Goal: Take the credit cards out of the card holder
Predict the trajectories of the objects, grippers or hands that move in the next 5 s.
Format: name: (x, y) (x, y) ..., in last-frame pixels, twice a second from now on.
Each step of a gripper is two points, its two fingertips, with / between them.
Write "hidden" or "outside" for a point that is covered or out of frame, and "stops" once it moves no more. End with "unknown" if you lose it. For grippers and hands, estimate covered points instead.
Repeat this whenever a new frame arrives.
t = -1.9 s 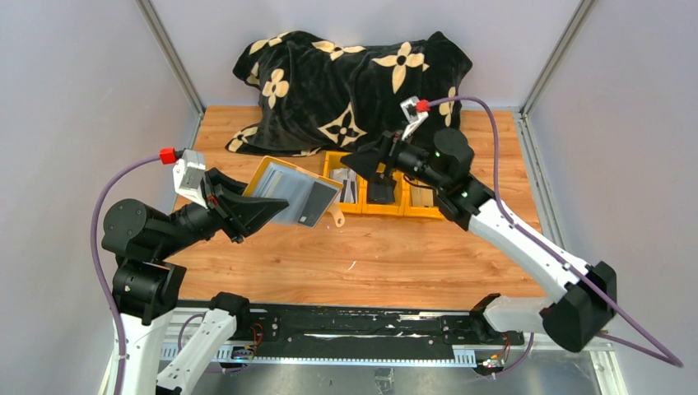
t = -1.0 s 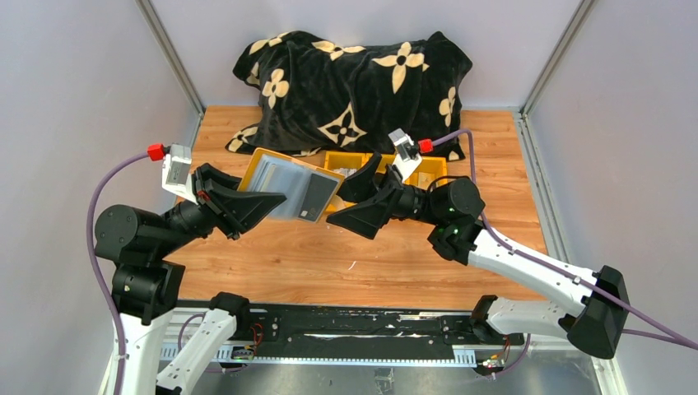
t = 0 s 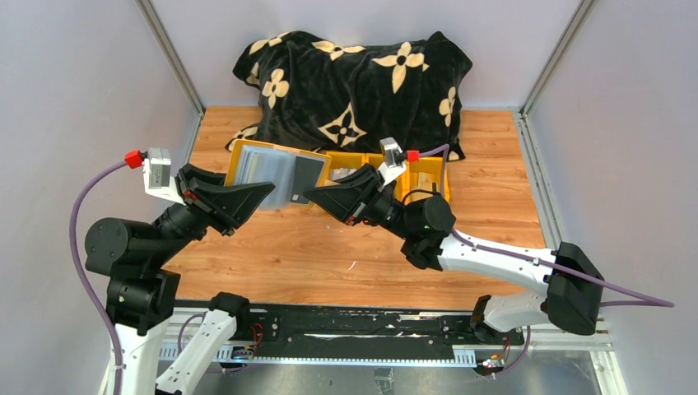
yellow card holder with clear sleeves: (277, 175) (285, 196) (294, 228) (294, 244) (288, 247) (288, 242) (293, 230) (299, 224) (308, 237) (310, 240) (305, 236)
black credit card with chip: (306, 180) (306, 197) (304, 226) (301, 240) (296, 242) (294, 234) (293, 219) (294, 218) (298, 234) (299, 237) (298, 230)
robot's left gripper: (269, 177)/(272, 182) (260, 176)/(284, 201) (273, 200)/(288, 244) (289, 221)/(295, 255) (296, 248)/(296, 249) (293, 234)/(293, 234) (290, 216)/(290, 216) (295, 216)/(298, 235) (300, 232)/(301, 242) (302, 241)/(302, 241) (299, 230)/(299, 230)
robot's right gripper: (305, 191)/(305, 190) (323, 186)/(323, 186) (328, 226)/(328, 225) (312, 249)/(312, 248) (307, 251)/(306, 249) (315, 249)/(313, 222) (302, 218)/(302, 217) (310, 222)/(310, 222) (310, 239)/(310, 239) (308, 240)/(307, 238) (323, 256)/(317, 241)

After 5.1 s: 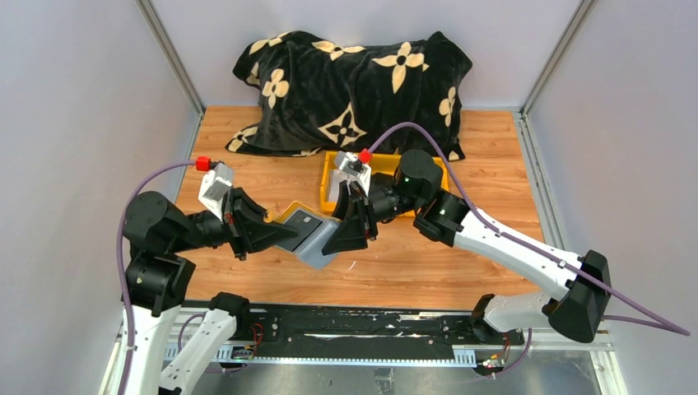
yellow card holder with clear sleeves: (304, 235) (308, 238) (311, 243) (312, 241) (311, 227) (308, 208) (308, 203) (307, 206) (306, 213) stops
black credit card with chip: (298, 229) (299, 233) (300, 242) (299, 240) (299, 229) (297, 211) (296, 207) (296, 211) (299, 218) (305, 221) (336, 218)
robot's left gripper: (298, 229)/(298, 229) (299, 221)/(299, 238) (300, 228)/(300, 231) (300, 236)/(300, 241) (300, 234)/(300, 235) (298, 208)/(299, 208) (298, 208)/(298, 208) (299, 212)/(299, 212) (299, 218)/(299, 218) stops
robot's right gripper: (322, 252)/(318, 244) (321, 245)/(320, 241) (327, 253)/(326, 248) (326, 251)/(325, 247) (334, 229)/(333, 214) (337, 210)/(338, 191) (311, 218)/(313, 204) (308, 216)/(307, 206) (306, 214)/(306, 214) (313, 219)/(313, 219) (343, 213)/(343, 213)

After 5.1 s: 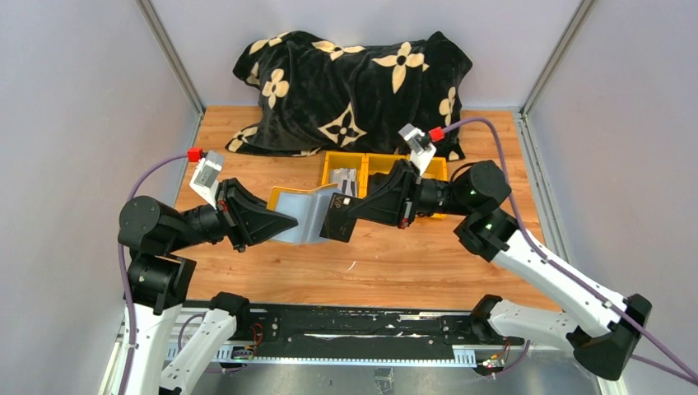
yellow card holder with clear sleeves: (302, 214) (299, 214) (299, 219) (299, 222) (300, 227) (298, 230) (298, 237) (298, 246) (298, 247) (298, 244) (298, 238)
black credit card with chip: (340, 217) (396, 176) (404, 174) (382, 180) (381, 185) stops
robot's left gripper: (296, 219)/(296, 219) (292, 219)/(292, 219) (291, 223)/(292, 224) (292, 228)/(292, 228) (291, 232)/(291, 233) (287, 234)/(288, 234) (284, 239)/(284, 240) (281, 242)/(281, 243) (280, 241)/(280, 242) (279, 237)/(280, 237) (280, 231)/(280, 232)
robot's right gripper: (348, 211)/(348, 211) (401, 173)/(401, 173) (408, 171)/(408, 171) (380, 171)/(380, 171) (374, 178)/(379, 178) (361, 142)/(381, 139) (337, 223)/(335, 201) (324, 254)/(319, 234) (323, 264)/(318, 241) (327, 262)/(322, 232) (325, 266)/(321, 243)

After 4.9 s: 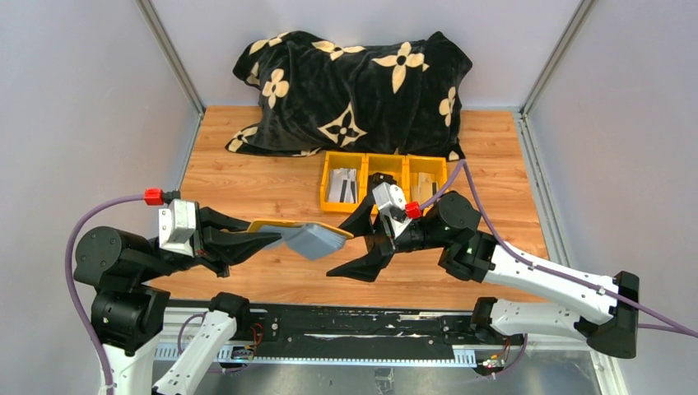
yellow card holder with clear sleeves: (298, 238) (298, 236) (296, 236) (292, 240) (288, 240) (294, 217) (295, 230) (297, 246) (300, 248) (305, 239) (300, 221)
dark credit card with magnetic stripe: hidden hidden hidden hidden hidden hidden (281, 229) (284, 244) (286, 246) (289, 237) (287, 221)
robot's left gripper: (280, 231)/(280, 232) (279, 230)/(280, 231) (280, 230)/(280, 231) (281, 229)/(281, 229) (281, 221)/(285, 247) (278, 216)/(285, 257) (275, 214)/(280, 227) (282, 242)/(282, 245) (285, 240)/(284, 244) (289, 235)/(288, 236) (285, 210)/(285, 211)
robot's right gripper: (326, 272)/(320, 242) (322, 249)/(322, 241) (320, 237)/(320, 222) (293, 261)/(291, 238) (290, 243)/(292, 227) (296, 216)/(302, 203) (292, 243)/(295, 228) (301, 269)/(298, 252) (303, 273)/(299, 256) (311, 266)/(306, 240) (330, 226)/(340, 196)

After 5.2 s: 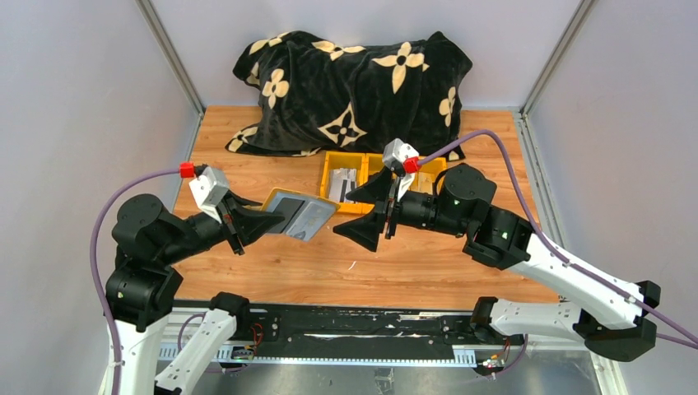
yellow card holder with clear sleeves: (298, 214) (295, 214) (296, 205) (297, 200) (299, 197) (300, 194) (297, 192) (297, 194) (301, 202) (304, 210) (304, 210)
dark credit card with magnetic stripe: (286, 214) (284, 215) (287, 206) (289, 202) (290, 200) (291, 198) (287, 195) (287, 197) (293, 204) (300, 213) (304, 216)
robot's left gripper: (283, 213)/(284, 214) (282, 213)/(282, 213) (285, 203)/(286, 203) (293, 201)/(293, 202) (293, 200)/(293, 200) (293, 200)/(293, 200) (289, 196)/(289, 196) (288, 194)/(289, 197) (293, 204)/(293, 207) (295, 211)/(295, 214) (295, 212)/(295, 214)
robot's right gripper: (333, 227)/(344, 197) (314, 230)/(317, 207) (298, 234)/(300, 221) (302, 229)/(301, 216) (303, 224)/(300, 214) (305, 203)/(307, 193) (298, 192)/(298, 189) (296, 190)/(296, 190) (305, 202)/(305, 202) (315, 212)/(315, 212) (318, 214)/(318, 214)

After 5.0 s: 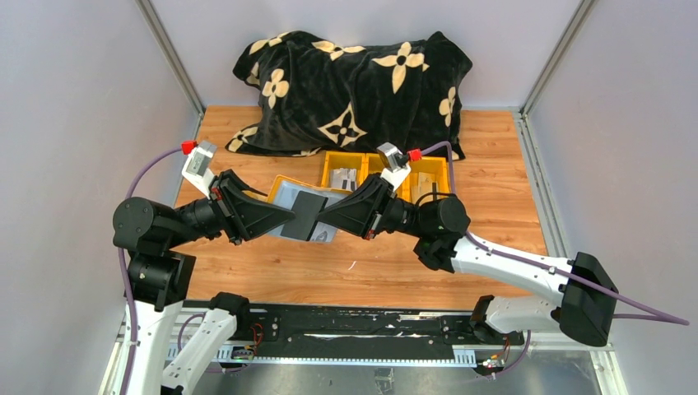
yellow card holder with clear sleeves: (304, 210) (304, 210) (303, 209) (301, 208) (295, 203) (286, 196) (283, 195) (284, 198) (288, 204) (290, 210) (292, 215)
dark credit card with magnetic stripe: (304, 216) (309, 218) (309, 217) (309, 215) (313, 211) (334, 194) (363, 183) (383, 179) (382, 182) (381, 185) (381, 188)
robot's left gripper: (295, 212)/(294, 214) (294, 213)/(294, 215) (293, 211)/(293, 213) (292, 210)/(292, 212) (284, 201)/(284, 203) (277, 194)/(278, 196) (272, 193)/(274, 195) (273, 195)/(275, 197) (277, 202)/(278, 204) (279, 207)/(281, 210) (281, 214)/(282, 217)
robot's right gripper: (317, 214)/(317, 214) (323, 216)/(323, 216) (316, 214)/(313, 211) (316, 215)/(316, 215) (321, 212)/(321, 212) (341, 199)/(341, 199) (372, 180)/(372, 180) (390, 175)/(390, 175) (381, 178)/(381, 178) (380, 179)/(390, 181) (371, 149)/(388, 144)

